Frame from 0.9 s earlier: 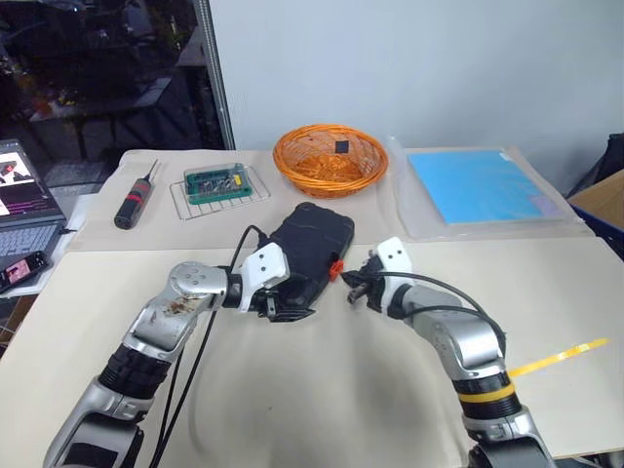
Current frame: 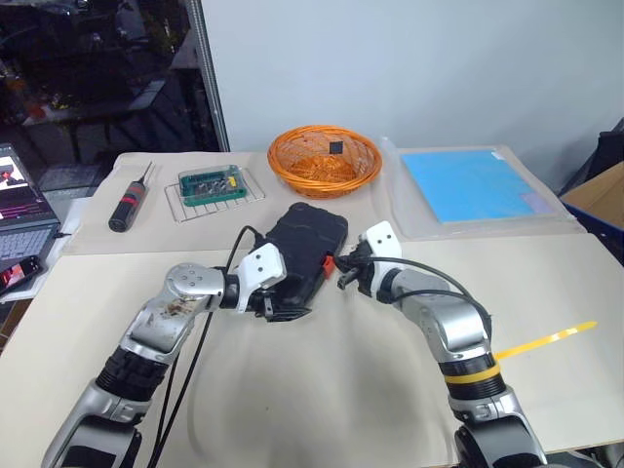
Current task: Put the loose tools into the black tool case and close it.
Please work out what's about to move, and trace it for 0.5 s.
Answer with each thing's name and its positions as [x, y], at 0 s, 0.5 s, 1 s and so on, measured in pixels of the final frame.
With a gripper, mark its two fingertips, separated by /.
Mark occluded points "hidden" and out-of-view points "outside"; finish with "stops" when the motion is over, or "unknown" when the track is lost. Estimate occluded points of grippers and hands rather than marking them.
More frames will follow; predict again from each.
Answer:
left gripper: [311, 310]/[263, 248] [314, 320]/[249, 268]
right gripper: [333, 259]/[340, 286] [362, 262]/[351, 281]

